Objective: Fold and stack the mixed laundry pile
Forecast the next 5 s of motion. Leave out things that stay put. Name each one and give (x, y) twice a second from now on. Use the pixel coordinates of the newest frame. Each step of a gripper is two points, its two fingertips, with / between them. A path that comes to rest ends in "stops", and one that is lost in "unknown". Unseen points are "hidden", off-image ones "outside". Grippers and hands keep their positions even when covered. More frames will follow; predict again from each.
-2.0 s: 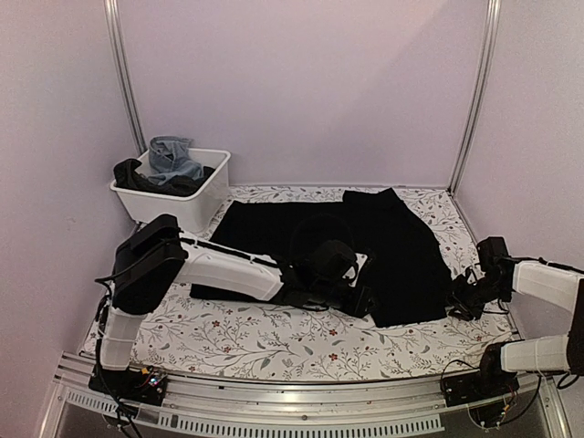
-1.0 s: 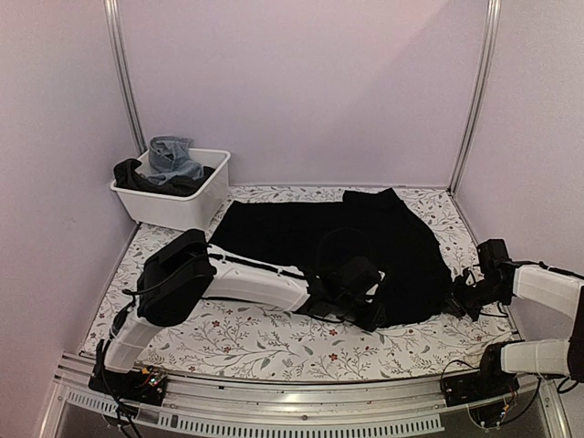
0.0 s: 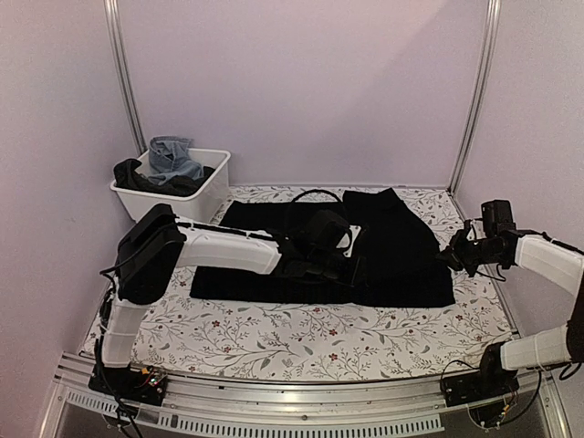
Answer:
black t-shirt: (326, 254) (326, 253) (326, 253) (326, 253) (329, 262) (331, 271) (326, 284) (318, 294) stops
left gripper: (360, 283)/(356, 286) (348, 267)/(345, 269) (341, 251)/(337, 254) (286, 231)/(284, 244) (276, 263)/(273, 276) (266, 295)/(262, 308) (245, 320)/(241, 332) (228, 327)/(224, 340) (191, 247)/(200, 264) (206, 241)/(214, 258) (210, 238)/(217, 254)
right gripper: (436, 255)/(438, 259) (426, 243)/(428, 246) (419, 227)/(423, 232) (412, 212)/(426, 228) (407, 242)/(421, 258) (401, 272)/(417, 289) (396, 288)/(412, 304) (392, 291)/(412, 309) (392, 207)/(410, 221) (386, 217)/(400, 228) (381, 213)/(390, 219)

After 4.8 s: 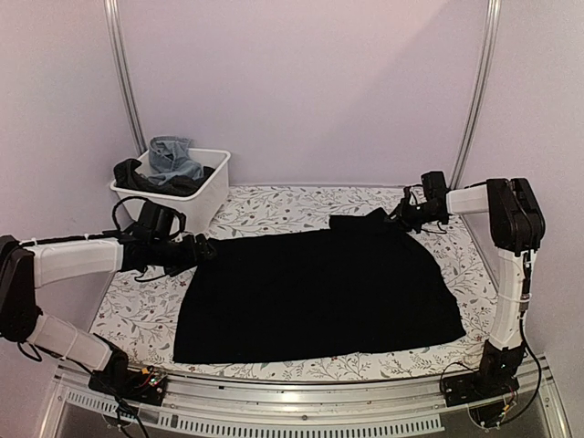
black t-shirt: (318, 294) (318, 293) (318, 292) (318, 291) (318, 291) (318, 291) (323, 287) stops
left gripper: (208, 239)/(215, 255) (212, 236)/(220, 253) (214, 235)/(222, 252) (214, 235)/(223, 251) (214, 232)/(223, 249) (214, 230)/(223, 246) (216, 237)/(217, 243) (228, 232)/(226, 238) (231, 230)/(228, 234) stops
right gripper: (385, 219)/(396, 227) (375, 203)/(380, 208) (369, 185)/(374, 193) (387, 190)/(397, 199) (393, 209)/(405, 216) (395, 219)/(402, 223) (405, 216)/(408, 219) (408, 217)/(412, 220) (410, 218)/(414, 221) (405, 214)/(413, 219) (399, 212)/(408, 217)

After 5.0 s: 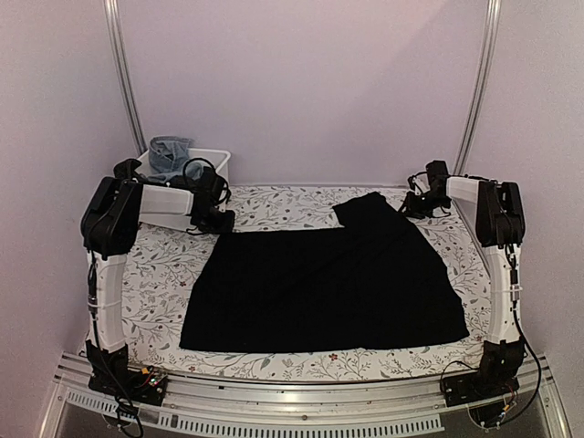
black t-shirt: (327, 285) (327, 284) (326, 285) (325, 286) (325, 294) (327, 300) stops
left gripper: (231, 229)/(228, 233) (226, 225)/(224, 228) (222, 225)/(220, 229) (218, 226)/(215, 231) (216, 246)/(213, 251) (214, 265)/(211, 269) (212, 271)/(209, 276) (209, 274)/(206, 279) (206, 273)/(202, 281) (212, 249)/(210, 262) (233, 252)/(231, 263)
right gripper: (399, 212)/(408, 217) (401, 214)/(405, 217) (407, 211)/(411, 214) (413, 209)/(416, 212) (421, 232)/(423, 235) (425, 254)/(428, 258) (426, 261)/(429, 265) (426, 261)/(430, 265) (423, 262)/(432, 271) (418, 239)/(432, 250) (405, 266)/(419, 274)

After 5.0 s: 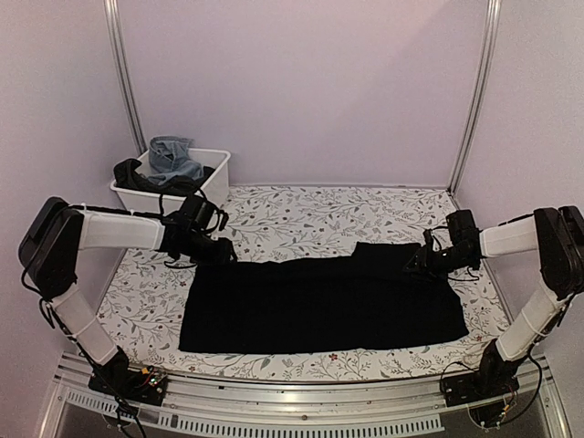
left gripper: (235, 253)/(233, 264) (305, 237)/(299, 248) (351, 232)/(343, 243) (358, 234)/(349, 245) (367, 245)/(358, 253) (362, 248)/(357, 254) (362, 249)/(358, 254) (364, 255)/(360, 259) (356, 290)/(350, 295) (360, 303)/(343, 311) (350, 304)/(325, 316)
right gripper: (404, 268)/(418, 276) (411, 245)/(424, 252) (413, 237)/(425, 245) (412, 241)/(422, 248) (411, 243)/(417, 247) (412, 231)/(416, 235) (418, 230)/(421, 234) (427, 239)/(430, 243) (430, 268)/(433, 271) (429, 279)/(438, 288) (420, 283)/(435, 296)

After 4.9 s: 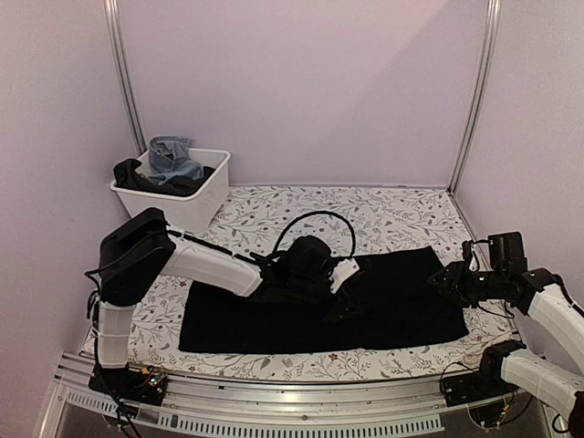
left gripper: (362, 309)/(334, 321) (317, 288)/(298, 300) (271, 268)/(260, 280) (213, 276)/(208, 288) (201, 269)/(197, 281) (207, 262)/(203, 271) (202, 266)/(198, 271) (191, 271)/(187, 278) (197, 262)/(195, 274) (225, 278)/(221, 286) (249, 253)/(242, 260)
right gripper: (427, 280)/(442, 295) (401, 290)/(415, 301) (375, 302)/(390, 308) (370, 291)/(384, 298) (372, 267)/(384, 275) (382, 259)/(393, 266) (390, 255)/(401, 261) (391, 252)/(402, 258) (393, 251)/(403, 257) (396, 250)/(405, 255) (402, 250)/(411, 255)

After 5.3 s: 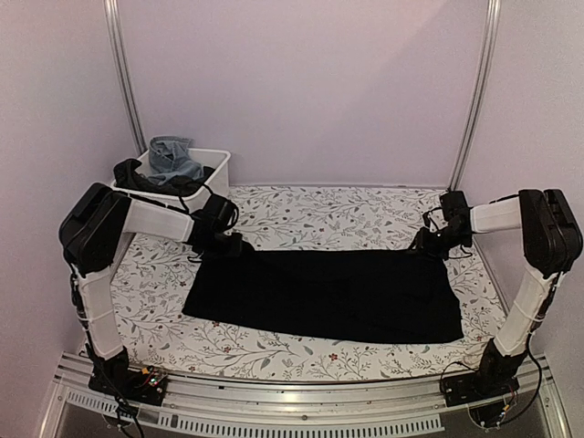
black t-shirt: (330, 292) (327, 296) (326, 288) (315, 268) (314, 264) (325, 286) (324, 290) (323, 287) (317, 286) (325, 288) (326, 288)
left gripper: (252, 246)/(245, 255) (217, 272)/(213, 279) (215, 251)/(213, 262) (227, 270)/(223, 279) (265, 308)/(254, 321) (328, 356)/(309, 368) (298, 294)/(283, 308) (266, 281)/(255, 296) (266, 302)/(253, 317) (292, 329)/(275, 344) (275, 304)/(260, 320)
right gripper: (409, 248)/(418, 255) (399, 272)/(412, 277) (394, 261)/(406, 267) (378, 219)/(388, 222) (378, 195)/(387, 202) (398, 208)/(409, 216) (395, 226)/(407, 232) (374, 216)/(386, 220) (362, 212)/(374, 216) (367, 212)/(378, 218) (362, 220)/(373, 226)

